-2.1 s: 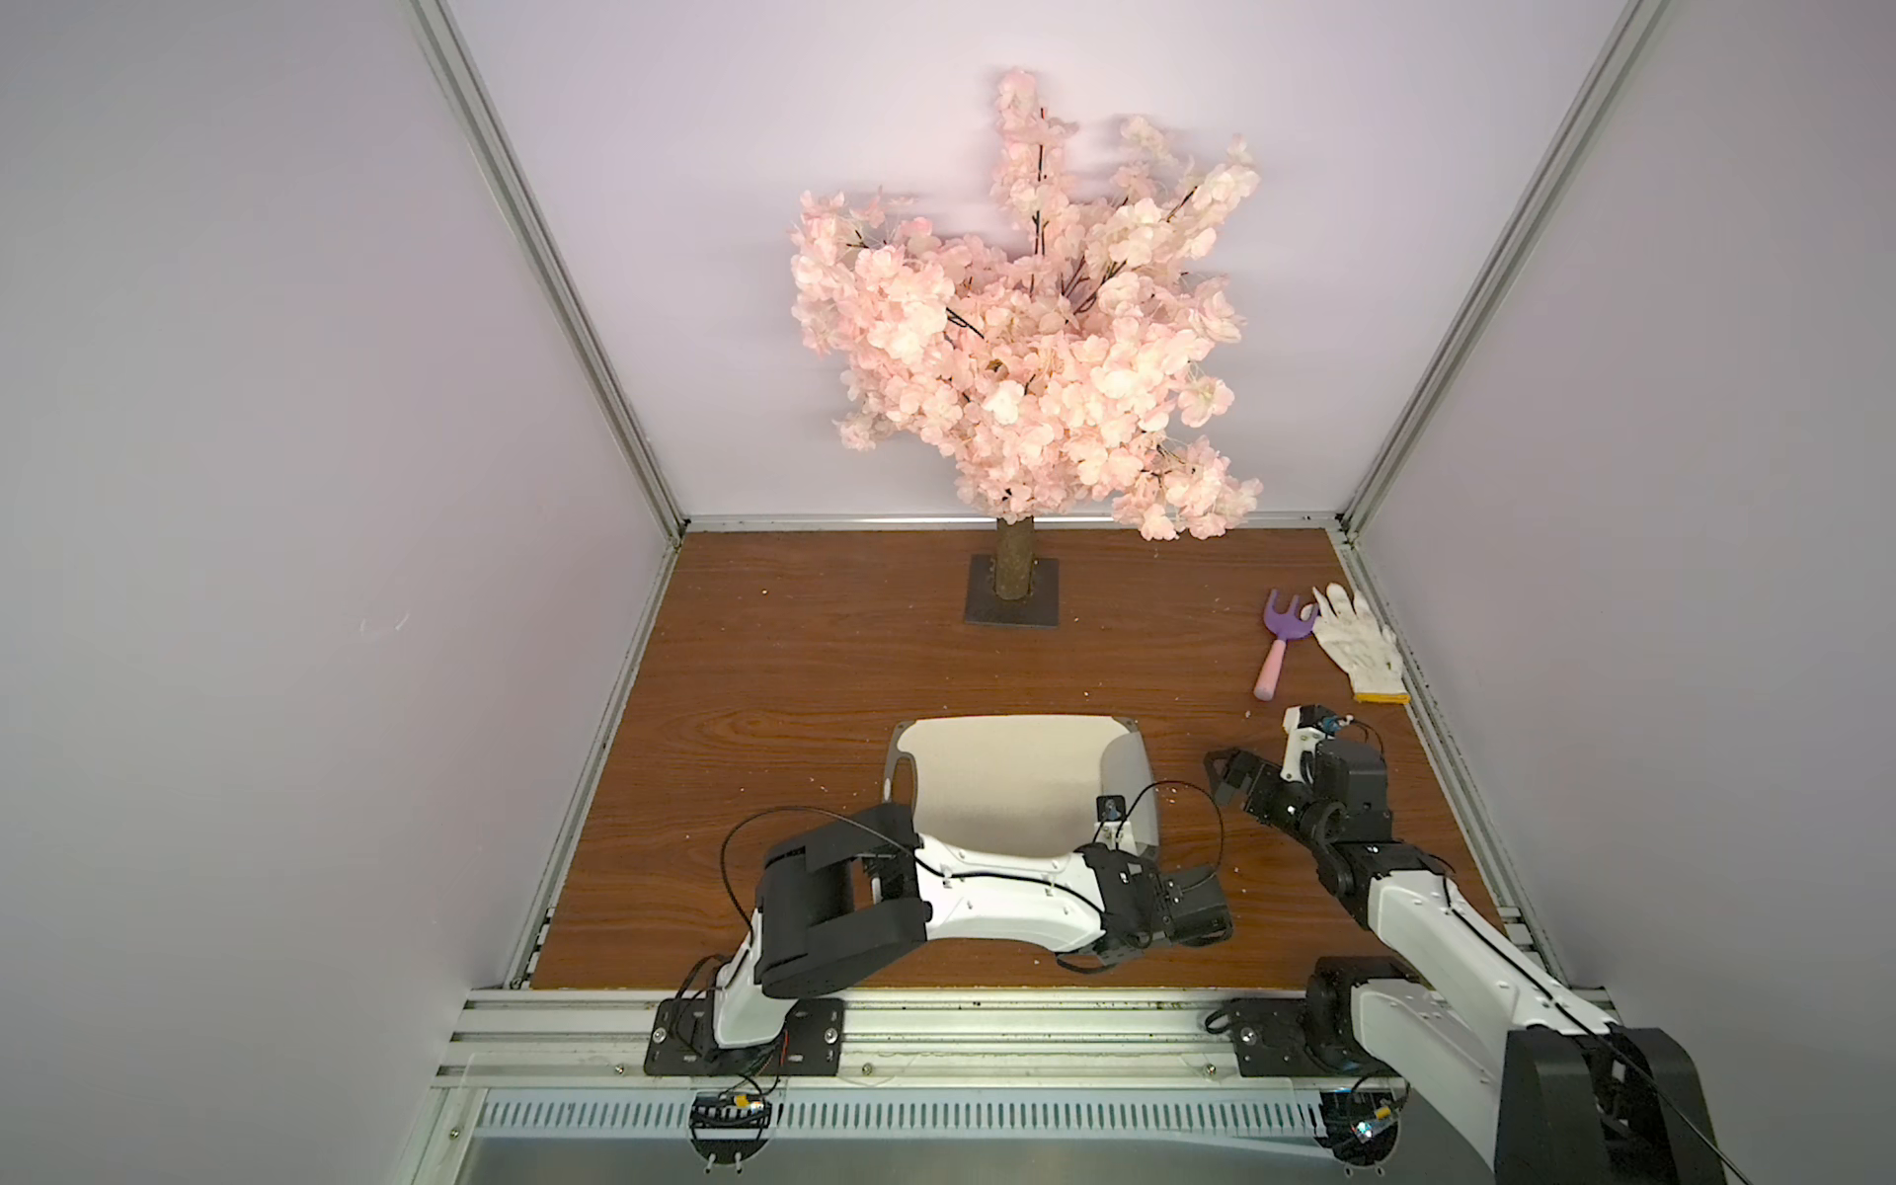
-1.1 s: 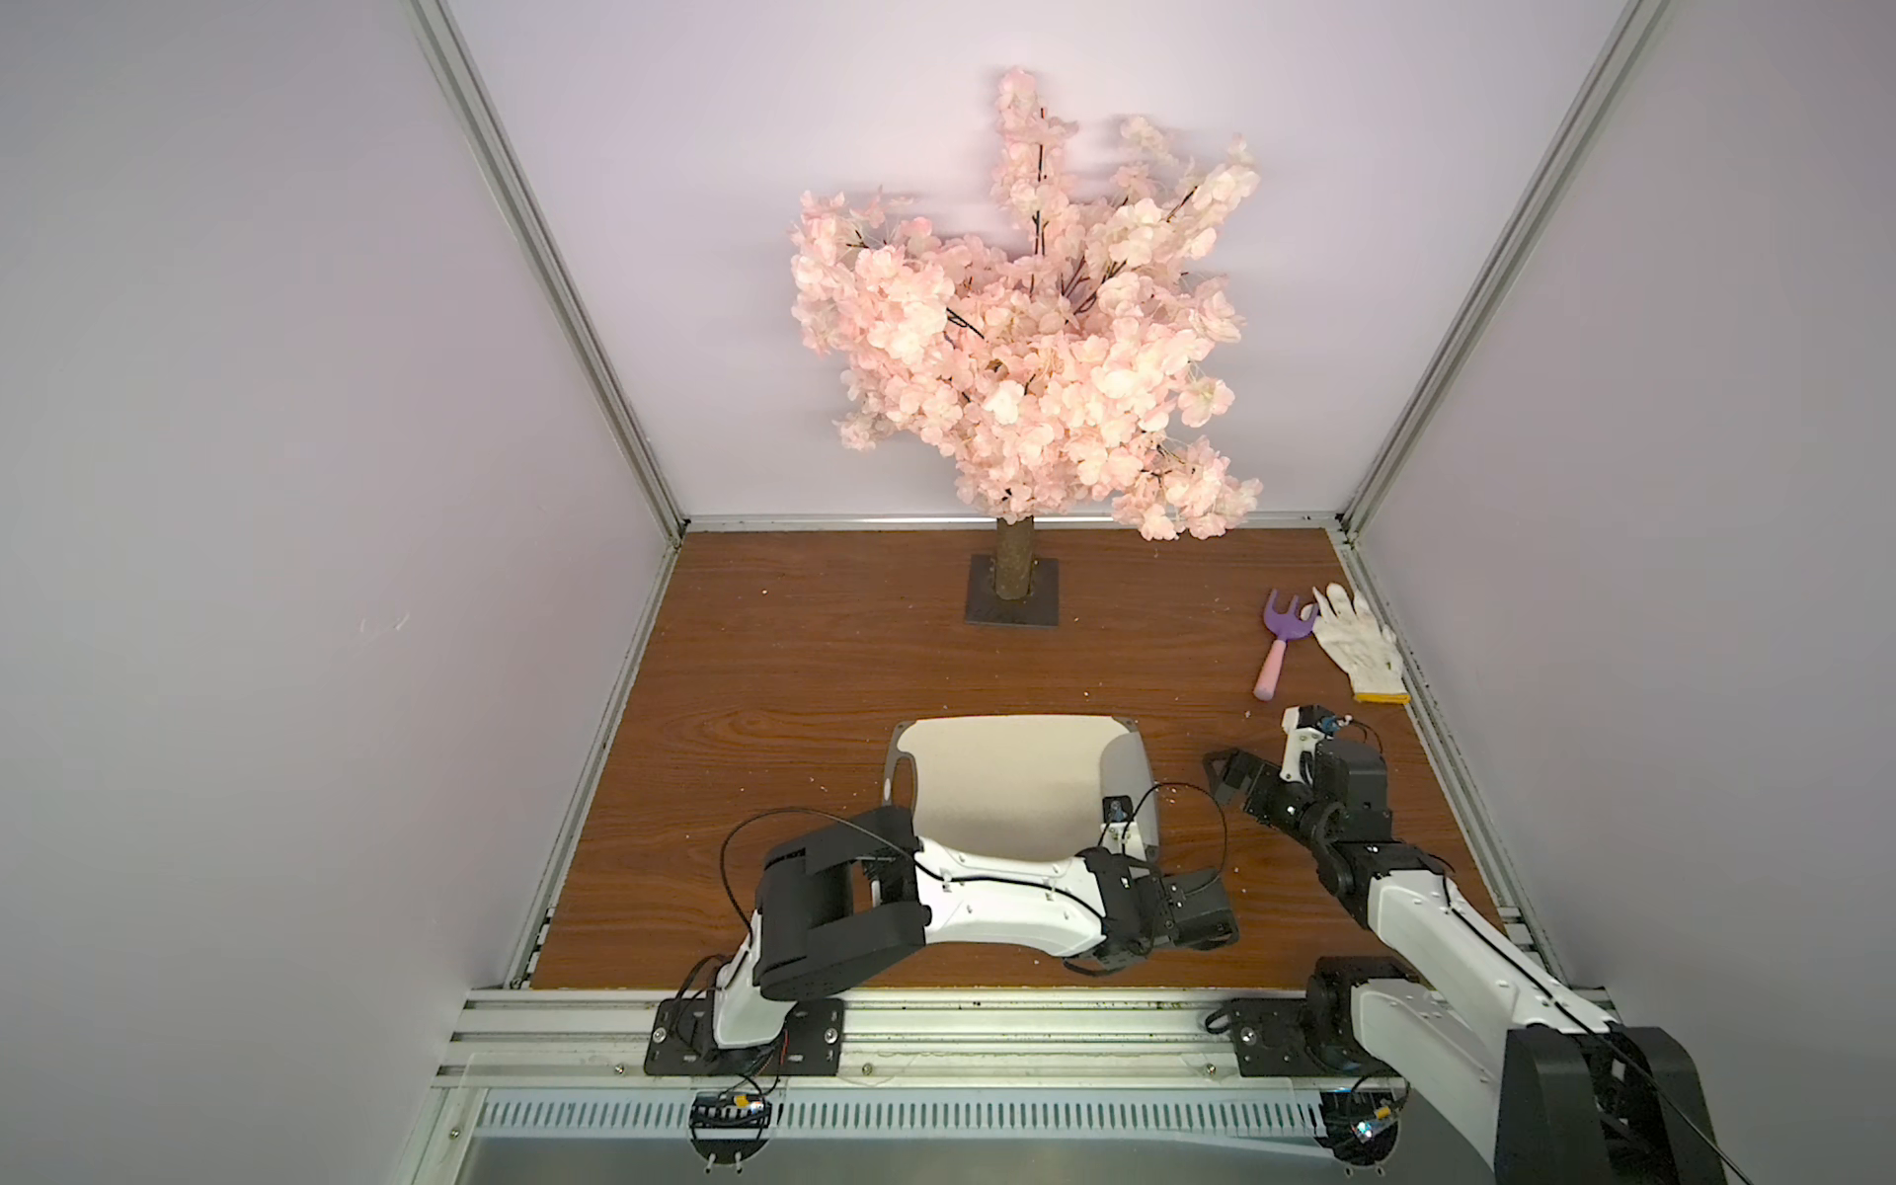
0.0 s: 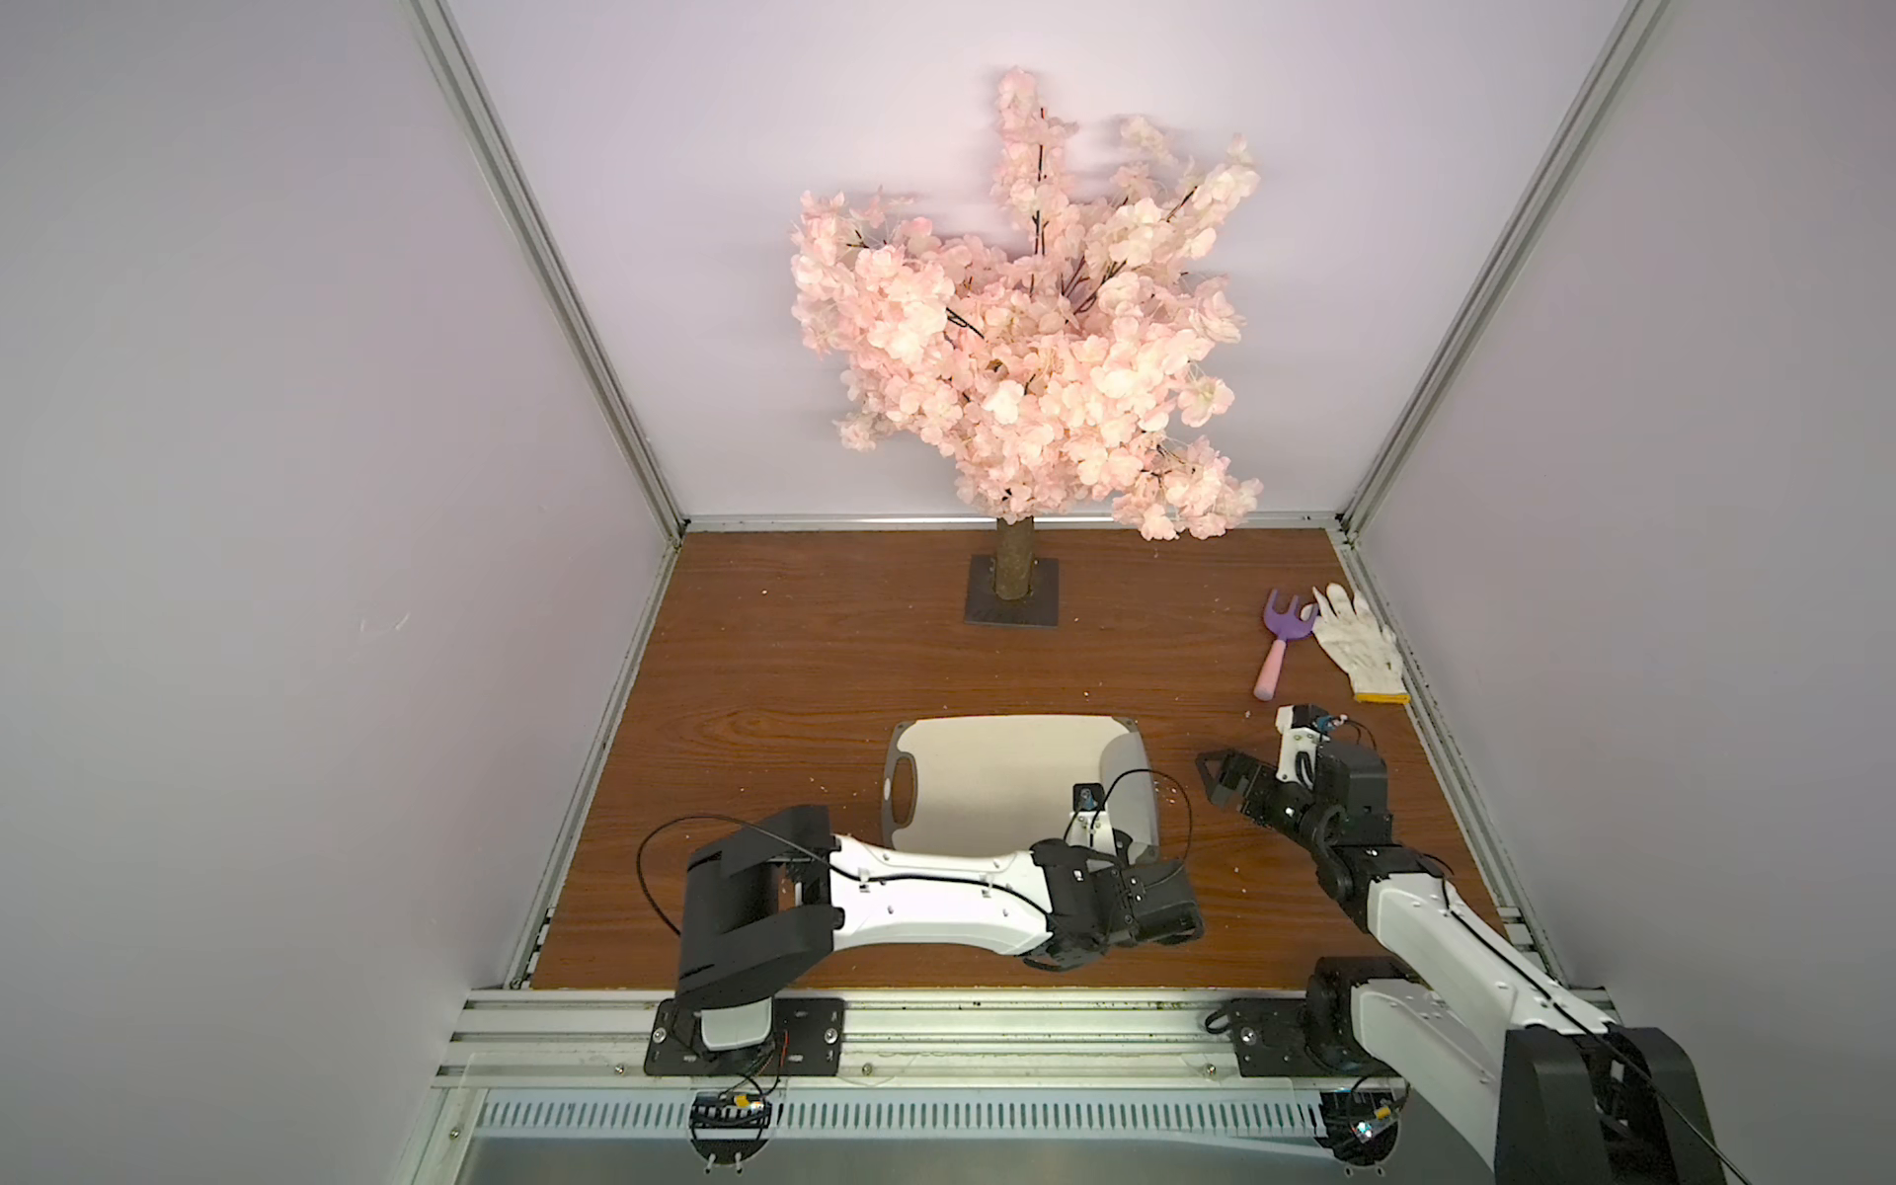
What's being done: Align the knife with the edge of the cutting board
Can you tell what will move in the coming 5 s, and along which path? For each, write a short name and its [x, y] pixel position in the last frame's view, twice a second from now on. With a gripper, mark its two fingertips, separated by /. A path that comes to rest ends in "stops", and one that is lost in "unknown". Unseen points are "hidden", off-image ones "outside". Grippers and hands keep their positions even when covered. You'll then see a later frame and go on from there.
robot's left gripper: [1065, 890]/[1149, 892] [1048, 842]/[1135, 855] [962, 729]/[1047, 735] [849, 658]/[929, 643] [771, 648]/[849, 619] [687, 676]/[762, 630] [655, 701]/[725, 646] [648, 734]/[714, 680] [681, 716]/[754, 681] [706, 676]/[784, 661] [744, 680]/[819, 676]
robot's right gripper: [1199, 757]/[1252, 779] [1195, 758]/[1247, 779] [1181, 741]/[1235, 756] [1170, 717]/[1228, 727] [1150, 709]/[1214, 710] [1163, 697]/[1232, 700] [1194, 655]/[1260, 667] [1220, 654]/[1283, 674] [1249, 665]/[1315, 688] [1271, 651]/[1347, 665] [1242, 684]/[1322, 683]

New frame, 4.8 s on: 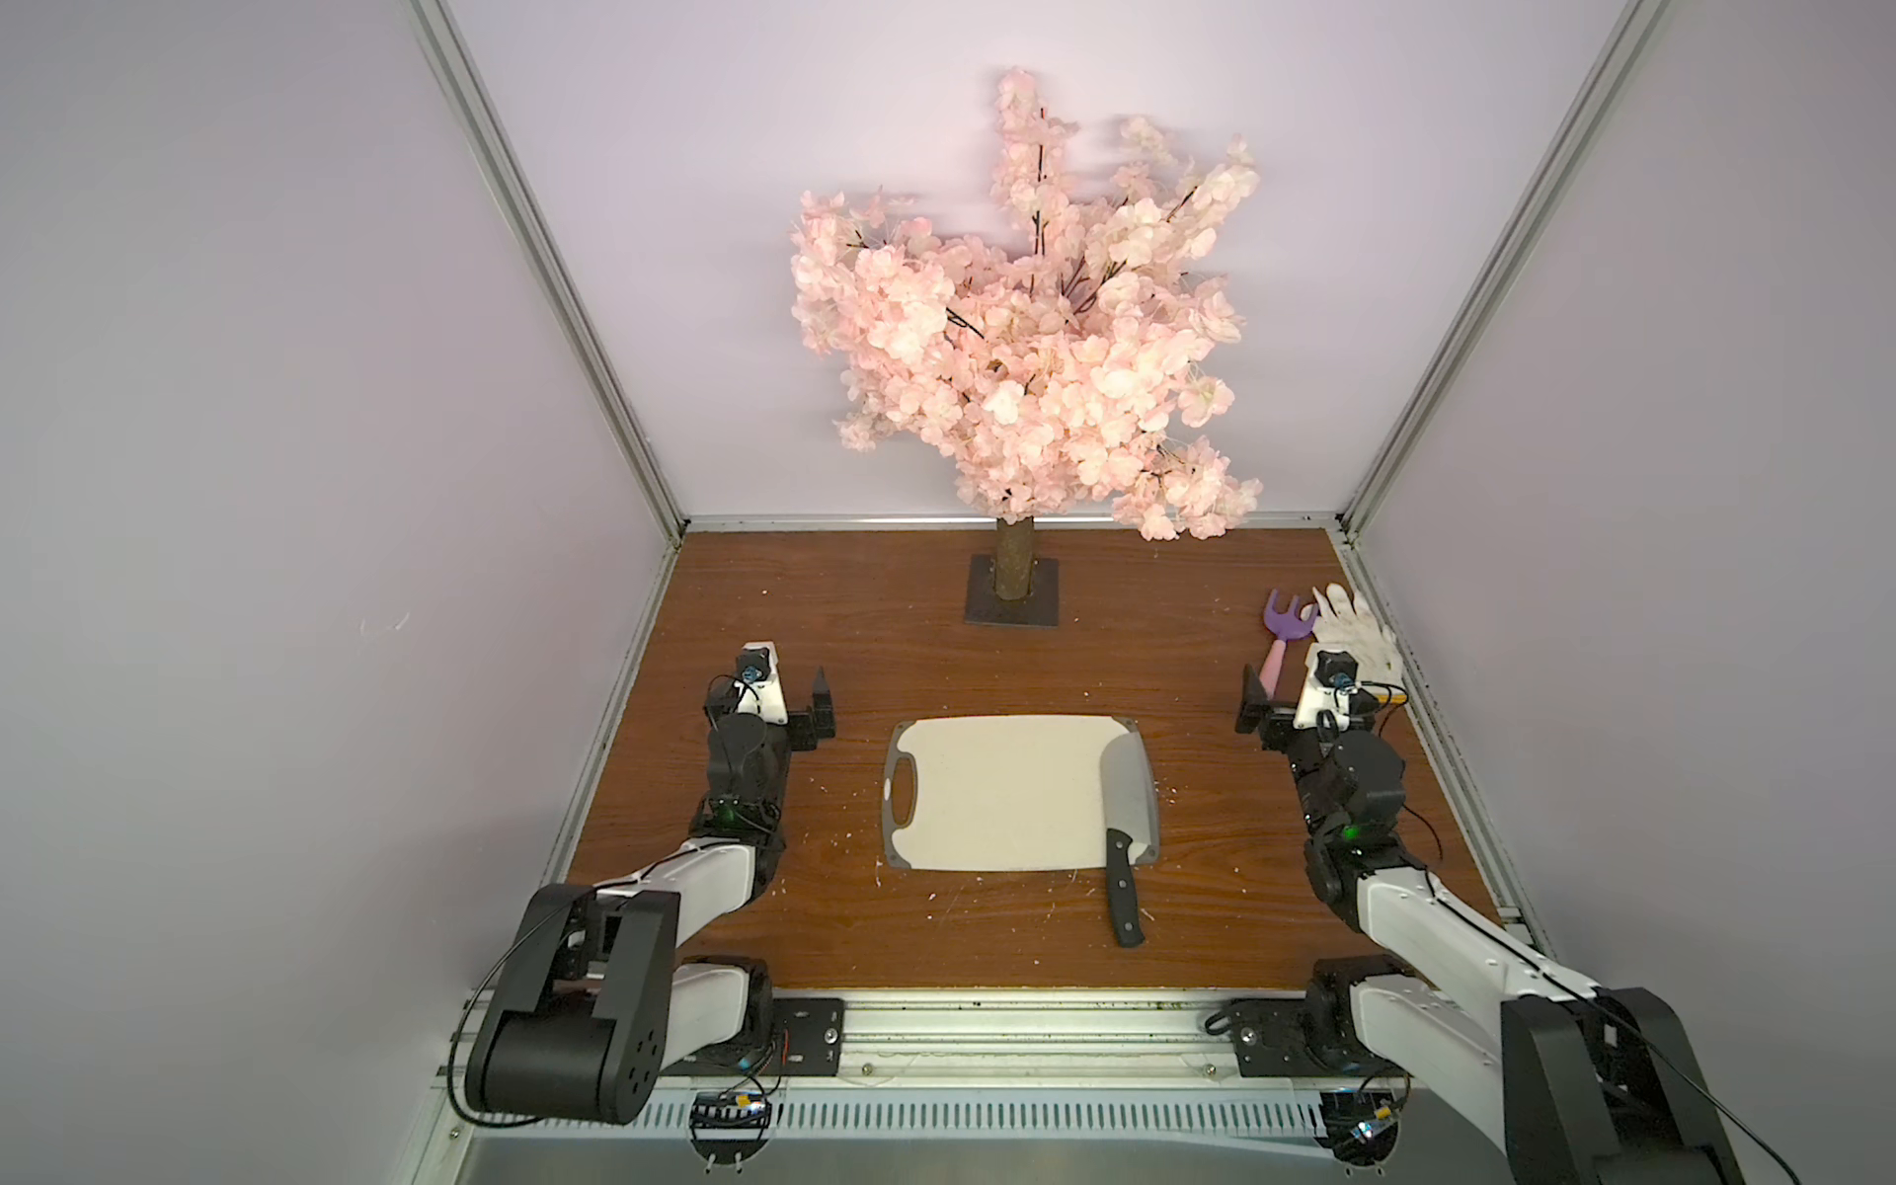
robot's right gripper: [1249, 665]/[1328, 667] [1242, 685]/[1322, 686] [1235, 704]/[1311, 706] [1238, 678]/[1313, 682] stops

